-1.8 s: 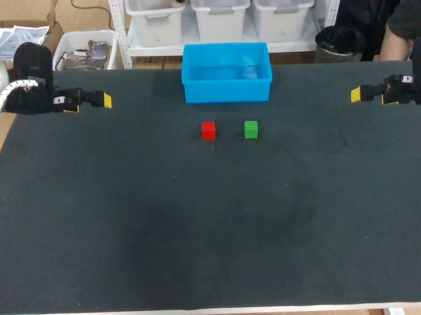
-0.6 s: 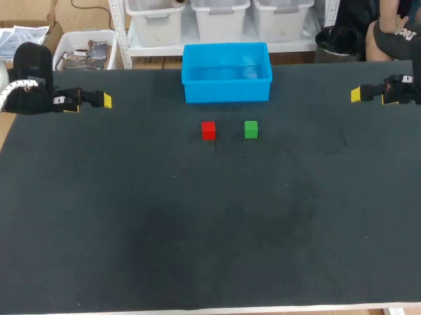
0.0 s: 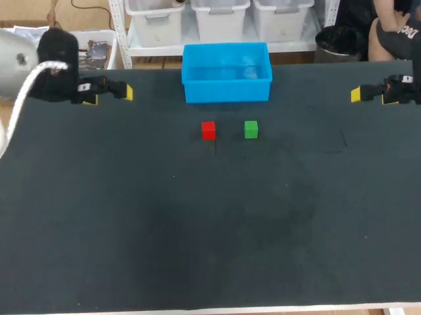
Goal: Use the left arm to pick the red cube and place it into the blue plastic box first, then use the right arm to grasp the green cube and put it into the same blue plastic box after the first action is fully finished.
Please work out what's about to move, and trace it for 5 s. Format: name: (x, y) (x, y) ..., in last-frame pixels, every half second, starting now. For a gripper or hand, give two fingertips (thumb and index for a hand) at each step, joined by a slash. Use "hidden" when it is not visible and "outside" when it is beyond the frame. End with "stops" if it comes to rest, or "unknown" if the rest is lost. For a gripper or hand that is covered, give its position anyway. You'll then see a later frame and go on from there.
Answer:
left gripper: (132, 95)/(97, 102) (164, 86)/(125, 92) (192, 87)/(150, 91) (208, 94)/(165, 96) (218, 96)/(175, 98) (221, 94)/(179, 98) (221, 93)/(179, 98) (219, 99)/(178, 105) (222, 106)/(181, 111) (227, 112)/(187, 115) (225, 120)/(186, 123)

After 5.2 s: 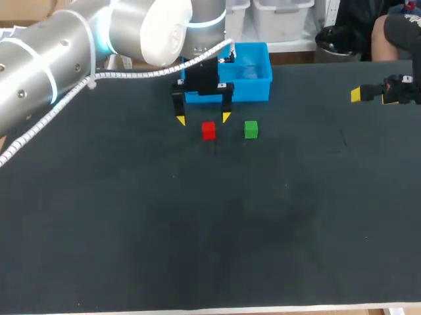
red cube: (209, 131) (209, 131) (209, 131) (209, 122) (210, 111) (209, 95) (207, 71) (205, 47) (207, 45) (209, 45) (212, 56)
left gripper: (223, 123)/(185, 125) (225, 129)/(187, 132) (227, 134)/(189, 136) (224, 127)/(194, 129) (221, 117)/(199, 119) (218, 101)/(202, 104) (217, 77)/(201, 81) (216, 53)/(201, 58) (218, 48)/(204, 56) (219, 46)/(206, 56) (222, 53)/(207, 64)
human hand: outside outside outside outside outside outside outside outside outside (379, 17)/(375, 17) (341, 53)/(341, 59)

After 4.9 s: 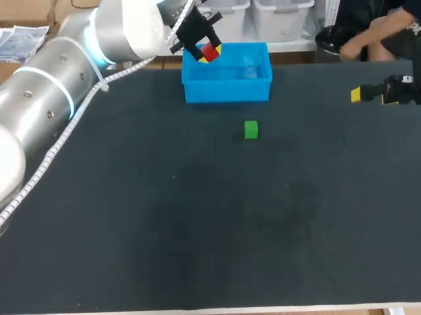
red cube: (210, 52) (219, 73) stops
trash can with black liner: (339, 49) (337, 50) (297, 51) (287, 49) stops
left gripper: (220, 53)/(208, 63) (228, 51)/(203, 68) (230, 51)/(197, 68) (228, 56)/(192, 66) (213, 72)/(176, 73) (191, 90)/(160, 85) (180, 97)/(156, 92) (172, 104)/(151, 98) (168, 109)/(148, 103) stops
human hand: (341, 53)/(341, 59) (339, 56)/(337, 60) (314, 57)/(313, 62) outside outside (391, 13)/(384, 18) (389, 14)/(382, 19) (388, 14)/(380, 20) outside outside outside

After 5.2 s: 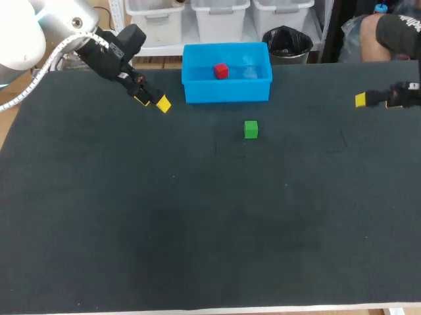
right gripper: (356, 102)/(387, 105) (343, 98)/(374, 100) (307, 92)/(341, 93) (292, 94)/(329, 92) (277, 95)/(316, 92) (265, 97)/(306, 92) (258, 98)/(299, 93) (249, 96)/(290, 93) (239, 96)/(280, 93) (235, 96)/(276, 94) (236, 98)/(276, 95)

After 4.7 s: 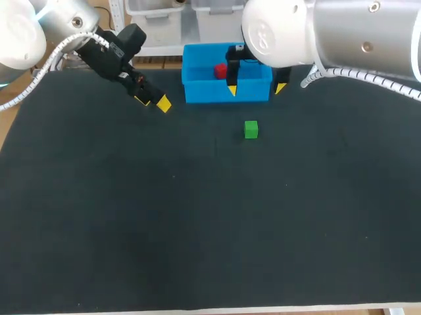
green cube: (251, 129) (251, 129) (251, 129) (251, 129) (251, 129) (251, 129) (251, 129) (251, 129) (252, 125) (252, 110) (253, 90)
right gripper: (235, 96)/(276, 94) (236, 99)/(277, 96) (235, 107)/(275, 104) (232, 117)/(271, 114) (232, 125)/(270, 122) (234, 132)/(271, 128) (237, 135)/(272, 131) (241, 136)/(265, 134) (245, 133)/(259, 131) (245, 118)/(259, 116) (245, 98)/(261, 96)

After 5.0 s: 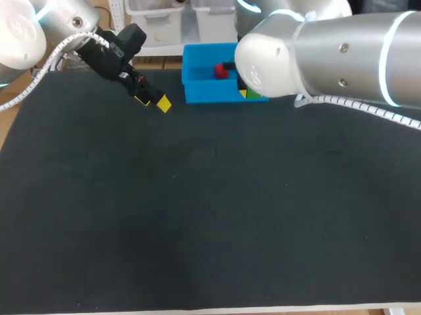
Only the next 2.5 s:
green cube: (253, 90) (252, 69) (249, 53) (246, 44) (243, 41) (239, 39)
right gripper: (245, 98)/(261, 96) (243, 77)/(259, 74) (241, 61)/(256, 58) (237, 52)/(253, 48) (235, 48)/(250, 44) (232, 45)/(247, 41)

